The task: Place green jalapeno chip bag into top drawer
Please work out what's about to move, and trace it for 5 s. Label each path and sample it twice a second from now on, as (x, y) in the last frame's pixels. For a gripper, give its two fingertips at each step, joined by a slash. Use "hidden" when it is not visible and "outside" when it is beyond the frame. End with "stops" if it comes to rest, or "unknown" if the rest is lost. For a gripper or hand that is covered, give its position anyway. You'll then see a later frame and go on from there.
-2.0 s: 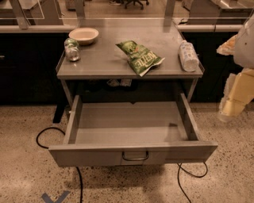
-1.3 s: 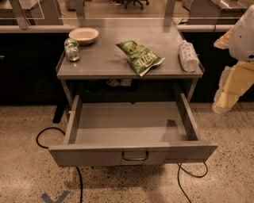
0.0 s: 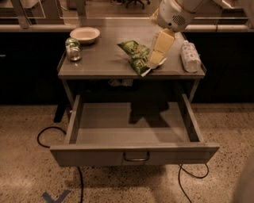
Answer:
robot gripper with yellow fingers: (151, 66)/(151, 19) (133, 60)/(132, 22) (123, 52)/(122, 15) (119, 48)/(119, 12) (117, 47)/(117, 11) (116, 47)/(117, 10) (115, 47)/(117, 10) (116, 47)/(117, 10) (116, 47)/(117, 10) (124, 47)/(123, 9) (147, 46)/(141, 5)

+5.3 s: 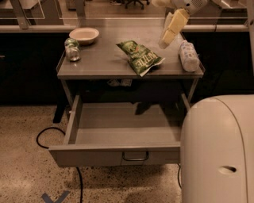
robot gripper with yellow fingers: (162, 46)/(153, 2) (159, 47)/(144, 2) (156, 48)/(135, 2) (148, 51)/(124, 5) (144, 54)/(118, 9) (142, 56)/(115, 12) (142, 57)/(114, 13) (141, 58)/(114, 14) (141, 58)/(114, 14) (144, 57)/(118, 14) (147, 51)/(126, 7)

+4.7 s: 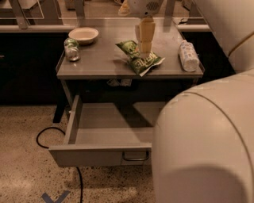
robot gripper with yellow fingers: (144, 56)/(120, 13) (148, 48)/(129, 4) (147, 46)/(129, 1) (151, 57)/(140, 16) (154, 61)/(144, 21) (148, 65)/(139, 27) (146, 70)/(136, 36) (144, 73)/(135, 41) (143, 75)/(135, 46) (142, 76)/(135, 51) (140, 73)/(136, 54)

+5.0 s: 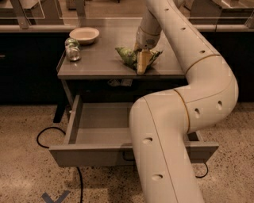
green jalapeno chip bag: (139, 58) (123, 45) (93, 35) (97, 37) (109, 42) (120, 45) (131, 49) (133, 72) (131, 111) (131, 118) (136, 118)
robot gripper with yellow fingers: (140, 73)/(136, 54) (125, 56)/(123, 43) (94, 46)/(93, 36) (98, 48)/(97, 37) (109, 54)/(109, 42) (117, 58)/(118, 46) (126, 63)/(127, 50) (128, 84)/(130, 72) (124, 120)/(127, 110) (123, 126)/(126, 115) (128, 126)/(131, 115)

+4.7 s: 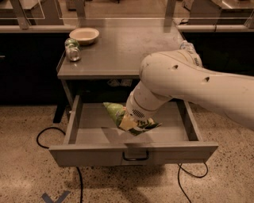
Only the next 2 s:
green jalapeno chip bag: (131, 120) (138, 118) (146, 116) (151, 115) (150, 115)
robot gripper with yellow fingers: (123, 128)/(126, 117) (131, 125)/(134, 115) (139, 122)/(141, 113) (145, 120)/(146, 111) (144, 120)/(145, 111)

